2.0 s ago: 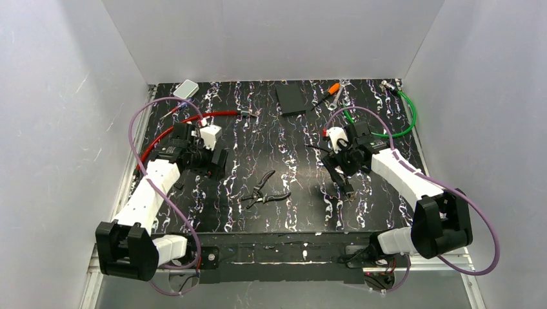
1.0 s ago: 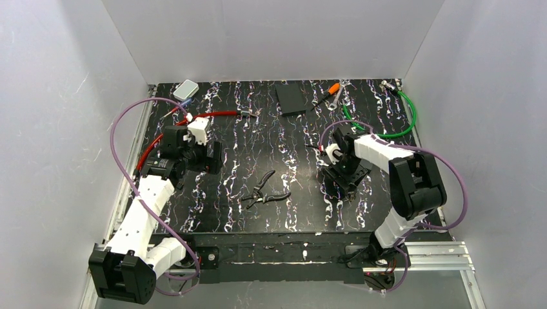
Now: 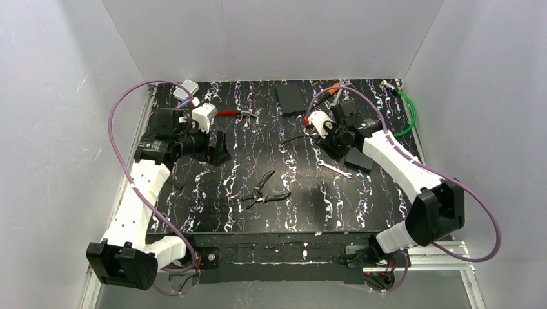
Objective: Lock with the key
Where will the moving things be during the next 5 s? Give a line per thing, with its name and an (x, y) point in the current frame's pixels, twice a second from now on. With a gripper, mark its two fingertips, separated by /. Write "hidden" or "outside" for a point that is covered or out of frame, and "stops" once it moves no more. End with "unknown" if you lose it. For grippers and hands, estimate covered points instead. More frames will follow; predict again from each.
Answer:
black cable padlock with key: (308, 142) (302, 145) (277, 147) (267, 157) (257, 162) (251, 176) (254, 181) (255, 174) stops
robot's left gripper: (210, 148)/(231, 157) (222, 145)/(238, 158) (242, 139)/(252, 154) (257, 153)/(263, 164) (250, 161)/(251, 162) (240, 168)/(240, 170) (245, 173)/(244, 175) (246, 166)/(246, 168) (248, 164)/(248, 166) (249, 165)/(249, 167) (230, 166)/(232, 177)
robot's right gripper: (331, 157)/(336, 149) (323, 148)/(326, 139) (302, 148)/(303, 137) (297, 156)/(297, 144) (297, 177)/(301, 152) (297, 186)/(297, 161) (289, 200)/(285, 176) (284, 201)/(280, 180) (281, 195)/(279, 180) (280, 186)/(279, 181) (288, 185)/(288, 179)

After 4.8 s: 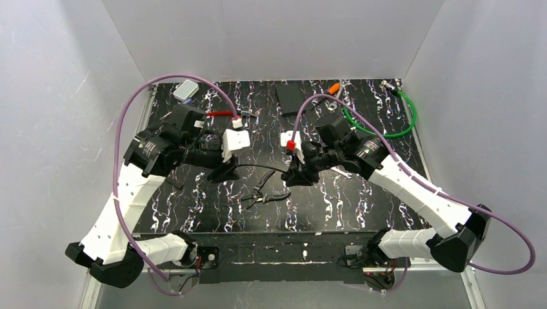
black cable padlock with key: (256, 172) (254, 173) (256, 173) (265, 158) (273, 144) (276, 143) (277, 145) (280, 150) (283, 154) (285, 154) (283, 144)
robot's left gripper: (238, 166)/(240, 177) (225, 170)/(226, 181) (229, 178)/(229, 180) (249, 167)/(249, 169) (262, 143)/(262, 144) (269, 139)/(269, 140) (270, 141)/(270, 142) (274, 151)/(275, 152) (279, 158)/(279, 159) (282, 159)/(282, 160) (275, 142)/(276, 143)
robot's right gripper: (285, 183)/(285, 178) (289, 185)/(289, 180) (289, 185)/(289, 180) (283, 171)/(284, 165) (274, 157)/(275, 150) (271, 163)/(272, 157) (271, 164)/(272, 157) (270, 167)/(271, 160) (273, 173)/(274, 167) (275, 176)/(276, 170) (277, 158)/(279, 153)

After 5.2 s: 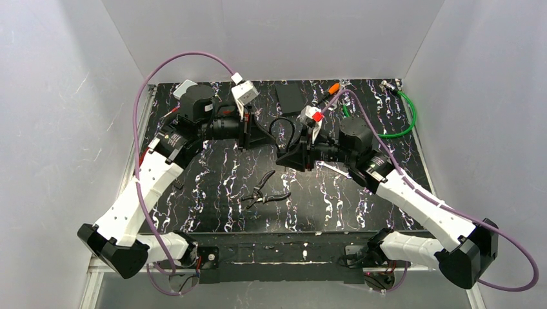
black cable padlock with key: (282, 139) (296, 107) (291, 108) (285, 119) (279, 130) (277, 130) (279, 124) (290, 107) (290, 104) stops
robot's left gripper: (276, 141)/(277, 143) (250, 129)/(262, 142) (260, 122)/(268, 133) (279, 128)/(283, 137) (291, 137)/(291, 137) (289, 139)/(289, 139) (279, 127)/(286, 136) (261, 135)/(272, 146) (272, 135)/(286, 143) (270, 136)/(274, 135) (272, 136)/(273, 138)
robot's right gripper: (276, 158)/(277, 154) (282, 131)/(284, 129) (278, 134)/(279, 132) (272, 154)/(272, 150) (271, 158)/(271, 153) (272, 155)/(272, 148) (273, 150)/(273, 148) (278, 128)/(280, 127) (277, 126)/(279, 125) stops

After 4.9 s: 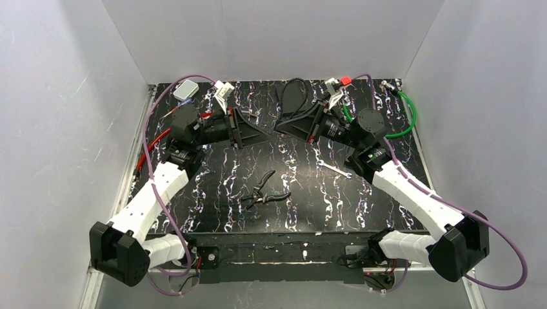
black cable padlock with key: (291, 102) (291, 100) (290, 99) (288, 101) (288, 99) (288, 95) (283, 94) (282, 95) (278, 93) (261, 87) (268, 83)
robot's left gripper: (272, 136)/(273, 137) (276, 132)/(277, 133) (276, 130)/(277, 130) (274, 131)/(276, 132) (275, 131)/(277, 131) (278, 127)/(278, 127) (277, 127)/(277, 127) (274, 131)/(274, 131) (274, 130)/(274, 130) (273, 123)/(273, 123) (271, 119)/(271, 119)
robot's right gripper: (278, 124)/(278, 123) (276, 121)/(277, 120) (276, 120)/(277, 119) (275, 121)/(276, 120) (274, 118)/(275, 118) (273, 116)/(274, 116) (270, 114)/(271, 113) (269, 115)/(270, 115) (269, 116)/(269, 115) (261, 107)/(261, 107) (267, 105)/(266, 104)

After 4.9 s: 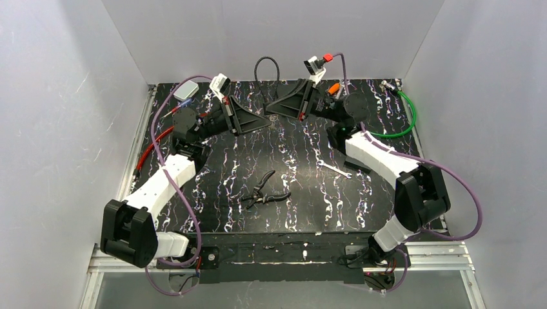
black cable padlock with key: (268, 84) (273, 80) (271, 77) (272, 75) (274, 72) (274, 70) (273, 71) (273, 73) (273, 76) (275, 81) (283, 101)
robot's left gripper: (271, 120)/(271, 120) (269, 117)/(268, 118) (269, 109)/(269, 108) (268, 105)/(269, 104) (268, 102)/(269, 100) (268, 100)/(268, 98) (272, 100)/(272, 99) (272, 101)/(272, 100) (281, 126)/(281, 126) (280, 132)/(280, 132) (241, 120)/(241, 120)
robot's right gripper: (267, 105)/(266, 105) (269, 100)/(269, 100) (265, 95)/(265, 96) (266, 89)/(266, 90) (268, 87)/(268, 87) (268, 87)/(267, 87) (265, 88)/(265, 89) (266, 88)/(266, 89) (272, 86)/(272, 86) (274, 86)/(274, 87) (276, 119)/(278, 119)

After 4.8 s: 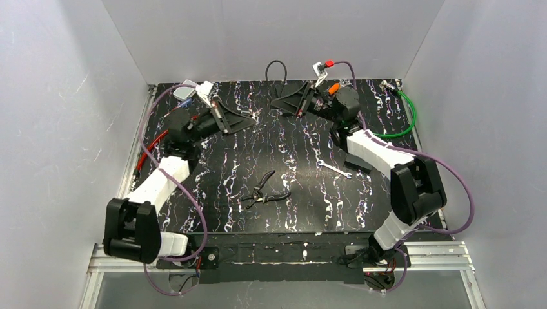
black cable padlock with key: (276, 84) (291, 120) (301, 143) (303, 145) stops
robot's left gripper: (256, 121)/(256, 120) (243, 129)/(243, 128) (258, 135)/(259, 135) (279, 130)/(280, 130) (298, 134)/(299, 135) (305, 137)/(306, 137) (299, 135)/(311, 137) (288, 123)/(304, 132) (279, 138)/(295, 146) (278, 138)/(294, 147) (276, 132)/(293, 143)
robot's right gripper: (272, 101)/(273, 101) (285, 146)/(287, 146) (301, 158)/(304, 158) (301, 150)/(313, 153) (320, 132)/(335, 134) (334, 135)/(351, 135) (350, 124)/(366, 120) (351, 123)/(360, 118) (347, 126)/(355, 121) (349, 122)/(356, 118) (356, 118)/(356, 118)

